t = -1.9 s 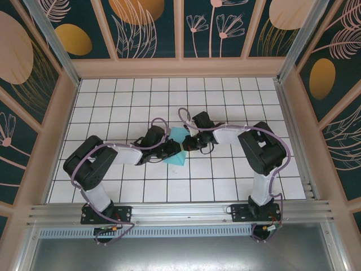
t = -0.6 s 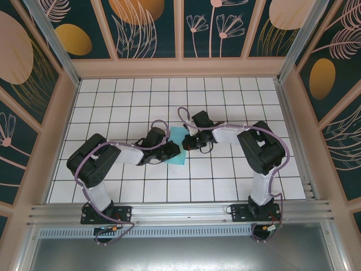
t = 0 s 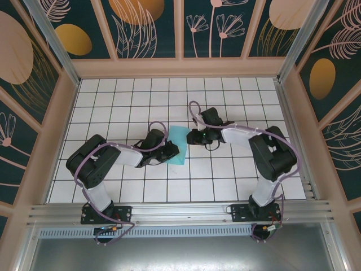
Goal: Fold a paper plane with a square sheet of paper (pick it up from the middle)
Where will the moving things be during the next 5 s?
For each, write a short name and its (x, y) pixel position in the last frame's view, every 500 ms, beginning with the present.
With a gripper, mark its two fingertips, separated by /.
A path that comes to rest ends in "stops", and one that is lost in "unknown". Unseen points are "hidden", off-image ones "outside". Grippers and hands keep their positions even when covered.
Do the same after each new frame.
robot's left gripper: (178, 152)/(179, 151) (177, 152)/(178, 152) (177, 149)/(178, 149) (174, 148)/(175, 148) (168, 145)/(169, 145) (169, 138)/(170, 137) (171, 147)/(172, 147) stops
robot's right gripper: (187, 141)/(191, 141) (183, 147)/(183, 147) (183, 148)/(183, 148) (183, 148)/(183, 148) (183, 148)/(183, 148) (183, 147)/(183, 147) (184, 147)/(184, 147) (179, 144)/(179, 144) (176, 154)/(176, 154) (179, 154)/(179, 154) (181, 155)/(181, 155)

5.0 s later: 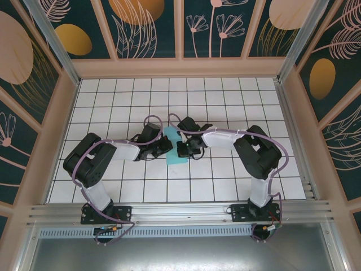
robot's left gripper: (171, 147)/(171, 147) (171, 147)/(171, 147) (171, 147)/(171, 147) (171, 147)/(171, 147) (171, 147)/(171, 147) (171, 146)/(172, 146) (171, 146)/(171, 146) (171, 146)/(171, 146) (170, 144)/(174, 141) (165, 145)/(172, 139) (167, 148)/(173, 142)
robot's right gripper: (181, 155)/(181, 155) (189, 159)/(189, 159) (181, 152)/(181, 152) (179, 156)/(179, 156) (184, 158)/(184, 158) (188, 157)/(188, 157) (183, 156)/(183, 156) (187, 161)/(187, 161) (190, 143)/(194, 144) (182, 142)/(187, 143) (182, 142)/(182, 142)

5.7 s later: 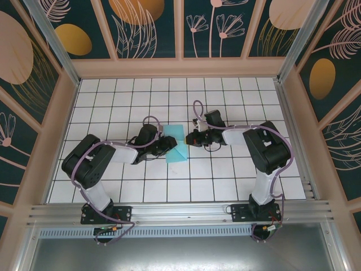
light blue paper: (175, 144) (168, 130) (154, 118) (146, 132) (151, 138) (160, 140) (160, 141) (162, 141) (175, 144) (182, 145) (182, 144)
robot's left gripper: (173, 146)/(177, 143) (170, 137)/(171, 137) (142, 119)/(142, 119) (143, 138)/(143, 138) (157, 143)/(162, 143) (171, 132)/(185, 132) (134, 132)/(151, 124) (125, 143)/(141, 132) (136, 141)/(149, 133) (165, 141)/(170, 139) (174, 141)/(175, 140)
robot's right gripper: (185, 142)/(185, 142) (191, 125)/(201, 127) (203, 121)/(216, 124) (211, 122)/(224, 127) (213, 122)/(226, 128) (213, 123)/(225, 129) (174, 129)/(181, 130) (153, 144)/(157, 144) (170, 149)/(175, 148) (187, 138)/(195, 140) (192, 146)/(199, 150)

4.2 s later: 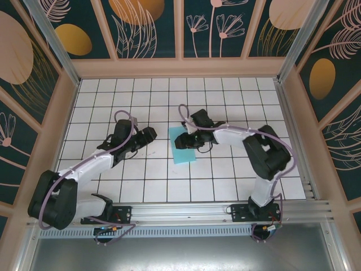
robot's left gripper: (145, 140)/(155, 133) (171, 140)/(175, 139) (174, 144)/(175, 143) stops
robot's right gripper: (176, 146)/(182, 146) (192, 143)/(200, 146) (192, 148)/(199, 151) (189, 152)/(195, 154) (190, 154)/(193, 156) (190, 150)/(190, 150) (180, 147)/(180, 147) stops

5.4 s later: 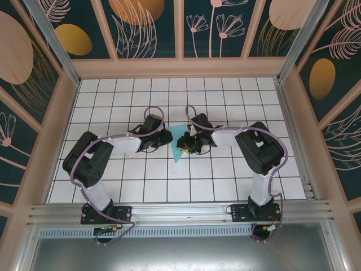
robot's left gripper: (167, 139)/(170, 137) (157, 134)/(163, 131) (166, 139)/(171, 137) (170, 143)/(175, 142) (171, 145)/(175, 144) (170, 144)/(176, 143) (170, 143)/(173, 142) stops

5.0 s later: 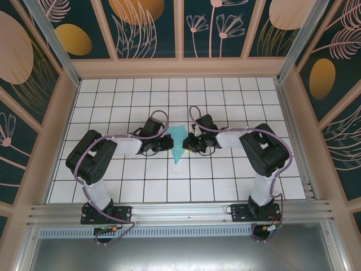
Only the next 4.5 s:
robot's left gripper: (172, 145)/(172, 145) (172, 145)/(172, 144) (172, 144)/(172, 144) (172, 144)/(172, 144) (172, 144)/(172, 144) (171, 144)/(172, 144) (170, 143)/(172, 143) (164, 136)/(167, 135) (173, 150)/(174, 150) (174, 157)/(175, 157)
robot's right gripper: (183, 147)/(185, 148) (181, 145)/(183, 146) (172, 154)/(173, 155) (172, 159)/(173, 159) (172, 160)/(173, 161) (178, 148)/(179, 148) (178, 152)/(180, 152) stops

